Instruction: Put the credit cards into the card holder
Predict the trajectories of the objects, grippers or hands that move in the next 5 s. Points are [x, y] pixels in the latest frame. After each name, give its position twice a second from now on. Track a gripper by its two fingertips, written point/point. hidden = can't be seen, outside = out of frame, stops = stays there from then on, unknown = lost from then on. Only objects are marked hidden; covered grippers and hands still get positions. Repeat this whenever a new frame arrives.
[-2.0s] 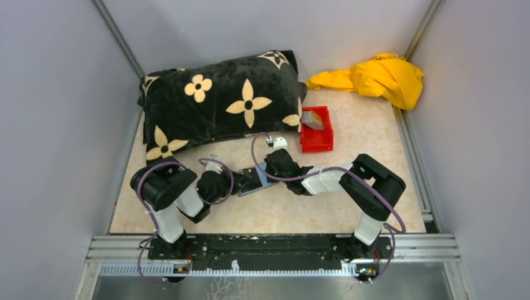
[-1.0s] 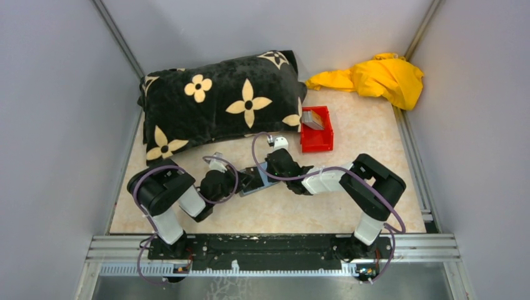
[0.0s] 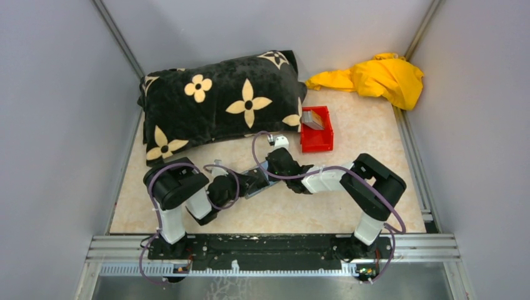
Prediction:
grey-blue card holder: [260, 178] [264, 177] [268, 173] [271, 170] [271, 170] [267, 173] [260, 177] [254, 180] [251, 182] stops
black credit card: [258, 178] [262, 177] [267, 173] [271, 169] [273, 168] [271, 170] [267, 173] [262, 176] [259, 178] stops
robot's left gripper: [258, 177]/[258, 177] [264, 175]/[264, 175] [266, 173]/[270, 170] [271, 170]/[277, 166] [270, 171]/[280, 167] [264, 174]/[277, 169] [257, 177]/[274, 172] [249, 181]/[267, 176] stops
robot's right gripper: [269, 170]/[269, 170] [276, 170]/[276, 170] [286, 167]/[286, 167] [288, 166]/[289, 166] [288, 166]/[289, 166] [285, 167]/[285, 167] [280, 167]/[280, 167] [280, 168]/[280, 167] [281, 169]/[281, 169] [277, 169]/[278, 168] [271, 168]/[271, 168]

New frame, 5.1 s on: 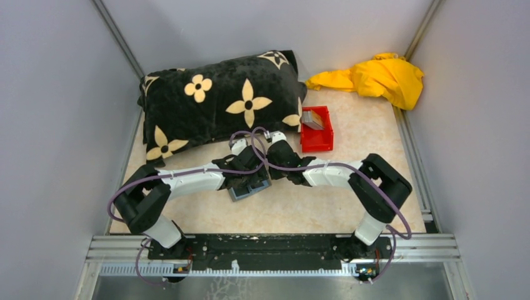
robot's left gripper: [246, 182]/[264, 176] [245, 183]/[264, 177] [235, 187]/[253, 180] [234, 189]/[250, 181] [241, 184]/[243, 183] [241, 187]/[241, 187] [244, 185]/[244, 185] stops

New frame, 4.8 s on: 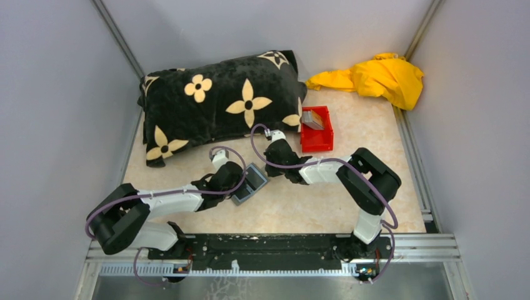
robot's left gripper: [245, 181]/[245, 181] [246, 180]/[246, 180] [249, 179]/[249, 179] [246, 177]/[246, 177] [236, 172]/[239, 171] [222, 190]/[224, 189] [222, 194]/[223, 194] [226, 187]/[227, 187] [224, 180]/[225, 180] [226, 175]/[228, 174] [225, 176]/[228, 174]
robot's right gripper: [267, 168]/[267, 168] [267, 168]/[267, 168] [267, 167]/[268, 167] [269, 168]/[269, 168] [274, 174]/[274, 174] [278, 158]/[280, 158] [296, 125]/[299, 125] [310, 119]/[320, 119] [312, 117]/[323, 118] [312, 111]/[324, 113] [310, 113]/[322, 114]

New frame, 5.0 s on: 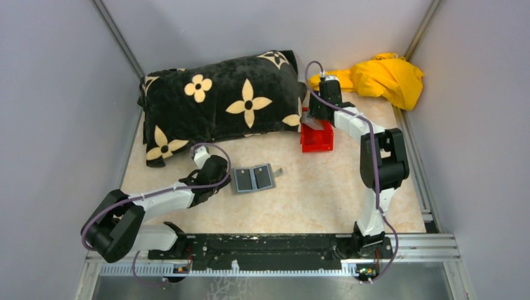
gold card with black stripe: [317, 120] [317, 120] [317, 121] [316, 122] [316, 122] [316, 121] [319, 118] [301, 137] [283, 170] [274, 185] [267, 195]
robot's left gripper: [225, 176]/[228, 174] [223, 178]/[226, 176] [223, 178]/[226, 176] [223, 178]/[226, 177] [223, 179]/[226, 177] [221, 181]/[225, 178] [214, 185]/[224, 179] [219, 172]/[231, 166] [235, 167]/[247, 168] [253, 174]/[260, 179] [260, 182]/[263, 187]
robot's right gripper: [310, 113]/[322, 114] [309, 114]/[317, 115] [309, 114]/[314, 115] [307, 116]/[312, 117] [307, 117]/[310, 117] [311, 114]/[313, 115] [319, 108]/[320, 108] [313, 122]/[313, 122] [287, 164]/[287, 164] [275, 182]/[275, 182] [269, 184]/[270, 184]

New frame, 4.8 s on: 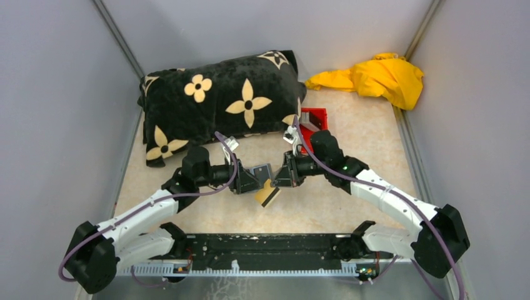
gold card with black stripe: [267, 195] [266, 197] [267, 196] [264, 187] [246, 177] [234, 172] [232, 173] [230, 175] [229, 178] [228, 181] [228, 182]
robot's left gripper: [258, 180]/[263, 185] [262, 187]/[264, 189] [265, 190]/[265, 190] [262, 182]/[262, 182] [237, 168]/[237, 168] [230, 168]/[230, 168] [228, 169]/[228, 169] [226, 172]/[226, 172] [226, 174]/[226, 174] stops
robot's right gripper: [271, 184]/[271, 184] [269, 184]/[269, 184] [270, 183]/[270, 183] [270, 176]/[272, 175] [266, 163]/[266, 163] [268, 160]/[268, 160] [269, 161]/[269, 160] [268, 170]/[268, 170] stops

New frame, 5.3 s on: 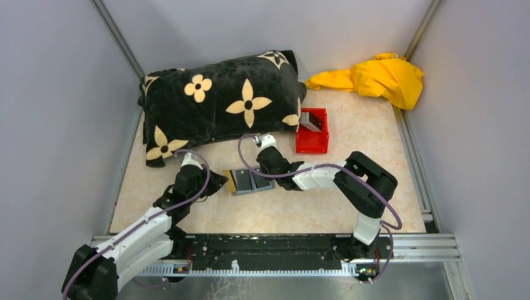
gold card with black stripe: [229, 181] [233, 179] [238, 178] [242, 178] [247, 176] [248, 176] [251, 175] stops
robot's left gripper: [226, 177]/[226, 177] [230, 175]/[230, 175] [235, 175]/[235, 175] [239, 175]/[239, 175] [242, 171]/[242, 171] [243, 172]/[243, 172] [248, 171]/[248, 171] stops
robot's right gripper: [265, 169]/[266, 169] [265, 169]/[265, 169] [264, 168]/[264, 168] [268, 168]/[268, 168] [270, 167]/[271, 167] [276, 166]/[277, 166] [271, 165]/[272, 164] [271, 167]/[271, 167] stops

